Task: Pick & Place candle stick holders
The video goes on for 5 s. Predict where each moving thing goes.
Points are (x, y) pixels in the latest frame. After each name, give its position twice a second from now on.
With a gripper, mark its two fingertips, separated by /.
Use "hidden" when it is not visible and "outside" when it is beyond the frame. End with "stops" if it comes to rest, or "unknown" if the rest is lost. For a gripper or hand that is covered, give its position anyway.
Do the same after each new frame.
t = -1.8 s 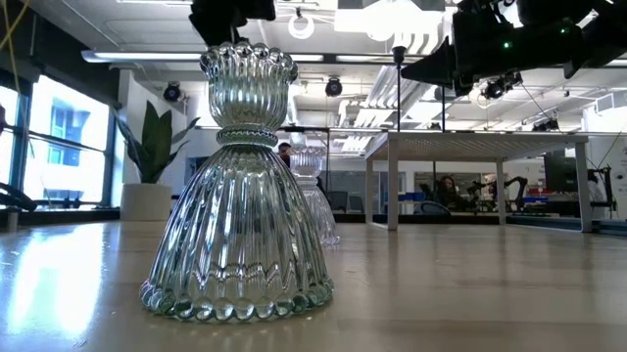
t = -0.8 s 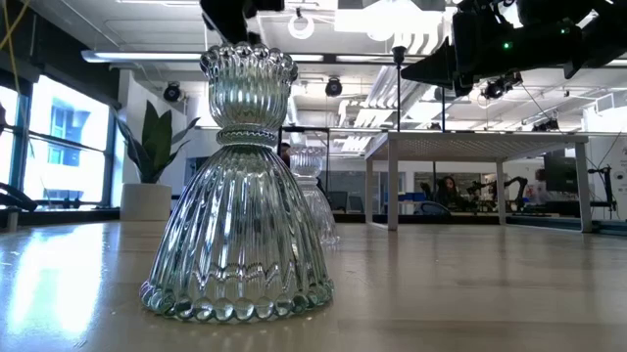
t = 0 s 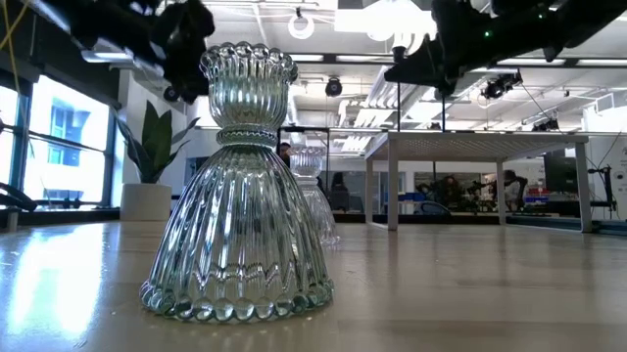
black metal candlestick holder: hidden hidden hidden hidden hidden hidden hidden hidden (390, 50) (490, 59) (486, 79)
pale pink ribbed glass candlestick holder: (308, 198) (308, 198) (308, 198) (308, 198) (308, 198) (308, 198) (316, 198) (329, 197) stops
robot's left gripper: (241, 92)/(241, 90) (258, 118)/(258, 118) (261, 133)/(261, 133) (255, 136)/(255, 136) stops
robot's right gripper: (384, 75)/(384, 75) (356, 79)/(356, 80) (298, 77)/(307, 96) (284, 59)/(293, 86) (274, 64)/(282, 89) (259, 67)/(265, 86) (261, 63)/(263, 72) (285, 16)/(287, 25) outside (472, 10)/(479, 12) (465, 48)/(474, 48)

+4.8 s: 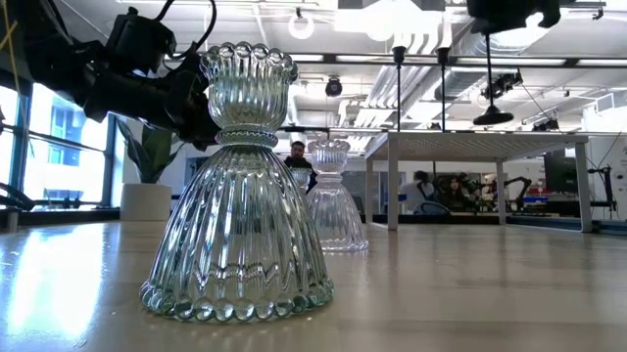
black metal candlestick holder: (490, 72) (479, 89) (480, 94) (482, 96) (483, 96) stops
robot's right gripper: (470, 32)/(478, 33) (464, 56)/(473, 56) (469, 70)/(478, 69) (470, 73)/(480, 72) (471, 75)/(481, 74) (468, 76)/(486, 73) (469, 75)/(490, 71) (478, 89)/(501, 84) (482, 74)/(489, 73) (439, 58)/(439, 58) (563, 29)/(563, 30)

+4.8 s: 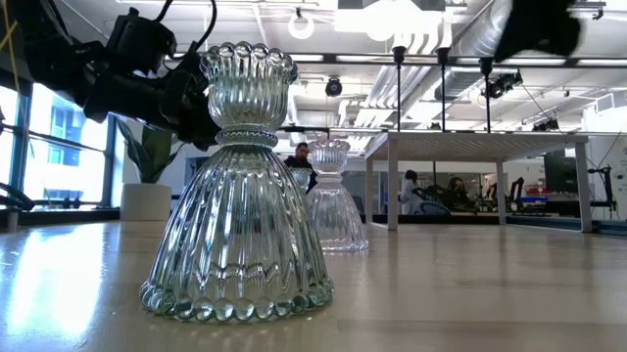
clear ribbed glass candlestick holder: hidden hidden hidden hidden hidden hidden (435, 71) (448, 91) (461, 112) (461, 118) (460, 118)
robot's right gripper: (495, 62)/(495, 62) outside outside outside outside (554, 48)/(569, 63) (434, 56)/(446, 63) (457, 101)/(467, 103) (457, 110)/(467, 111) (456, 118)/(466, 118) (450, 118)/(463, 118)

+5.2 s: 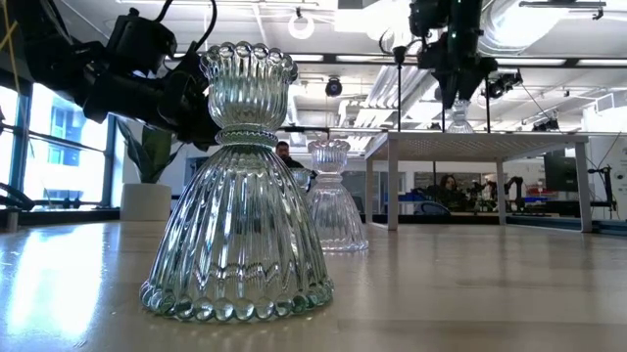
robot's left gripper: (253, 137)/(253, 137) (253, 137)/(253, 137) (260, 139)/(260, 138) (282, 173)/(288, 170) (292, 172)/(308, 170) (293, 171)/(307, 170) (294, 173)/(309, 174) (289, 170)/(304, 171) (289, 178)/(304, 180) (293, 177)/(305, 178) (294, 184)/(305, 184)
robot's right gripper: (448, 110)/(461, 110) (442, 68)/(452, 70) (412, 71)/(412, 71) (401, 87)/(401, 87) (397, 81)/(397, 81) (396, 81)/(396, 81) (396, 80)/(396, 80) (396, 80)/(396, 80) (395, 78)/(395, 78) stops

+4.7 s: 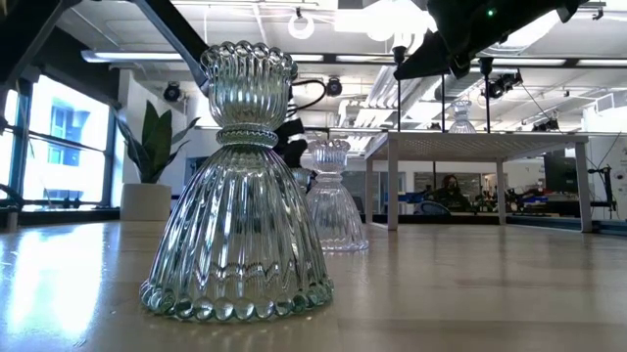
clear ribbed glass candlestick holder: hidden hidden hidden (293, 159) (320, 169) (353, 180) (387, 192) (379, 199) stops
robot's left gripper: (292, 183)/(302, 184) (297, 181)/(307, 182) (296, 182)/(304, 183) (292, 152)/(300, 152) (314, 79)/(319, 70) (368, 98)/(374, 87) (383, 164)/(391, 159) (379, 159)/(388, 147) (335, 116)/(336, 113) (290, 100)/(290, 100) (280, 110)/(280, 110)
robot's right gripper: (394, 76)/(394, 76) (393, 75)/(393, 75) (393, 74)/(393, 74) (393, 74)/(393, 74) (407, 54)/(407, 54) (416, 40)/(416, 40) (417, 35)/(417, 35) (417, 35)/(417, 35) (406, 62)/(406, 62) (393, 128)/(400, 137) (371, 168)/(392, 173)

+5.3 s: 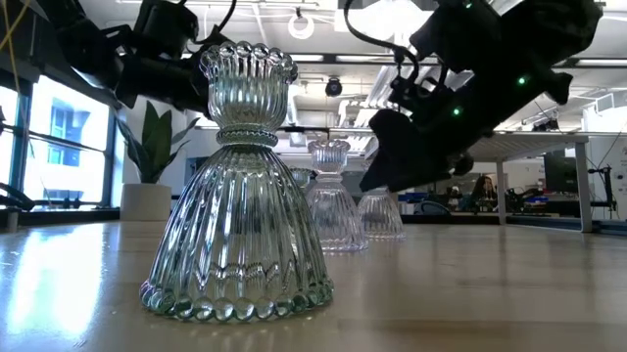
clear ribbed glass candlestick holder: (377, 200) (377, 200) (369, 150) (386, 136) (403, 123) (414, 115) (415, 116) stops
robot's left gripper: (279, 111)/(279, 111) (280, 111)/(280, 111) (280, 111)/(280, 111) (280, 111)/(280, 111) (280, 111)/(280, 111) (279, 112)/(279, 112) (279, 112)/(279, 112) (279, 113)/(279, 113) (278, 115)/(278, 115) (272, 114)/(272, 114) (257, 117)/(257, 117)
robot's right gripper: (361, 189)/(387, 191) (357, 185)/(372, 187) (350, 127)/(360, 133) (409, 48)/(419, 54) (400, 99)/(410, 102) (404, 107)/(414, 109) (404, 112)/(414, 114) (404, 113)/(415, 114) (403, 101)/(419, 102) (412, 53)/(421, 53) (385, 81)/(385, 85)

